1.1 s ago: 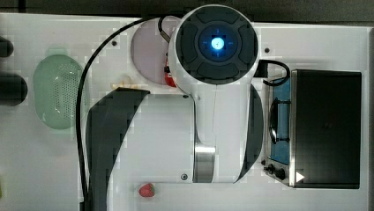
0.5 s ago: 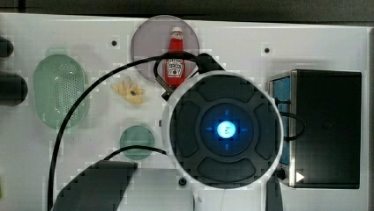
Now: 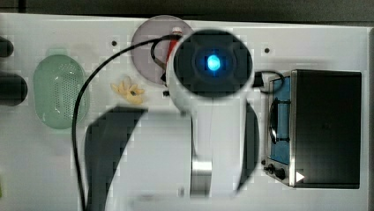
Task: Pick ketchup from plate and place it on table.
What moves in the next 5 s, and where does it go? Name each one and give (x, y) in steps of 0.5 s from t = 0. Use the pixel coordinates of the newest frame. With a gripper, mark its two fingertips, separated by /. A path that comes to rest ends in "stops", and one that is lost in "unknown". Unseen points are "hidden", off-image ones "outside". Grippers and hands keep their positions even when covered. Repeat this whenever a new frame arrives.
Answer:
red ketchup bottle: (175, 59) (175, 59) hidden hidden (175, 59) (175, 58) (174, 55) (176, 53) (181, 48) (188, 71) (196, 100)
gripper: (210, 113)/(178, 89) (203, 102)/(175, 86) (192, 89)/(165, 78) (189, 75)/(163, 70) (192, 69)/(168, 66) (187, 73)/(164, 70) (184, 71)/(166, 69) (186, 69)/(169, 67) (193, 69)/(173, 67) (207, 75)/(180, 69) (209, 129)/(189, 122)

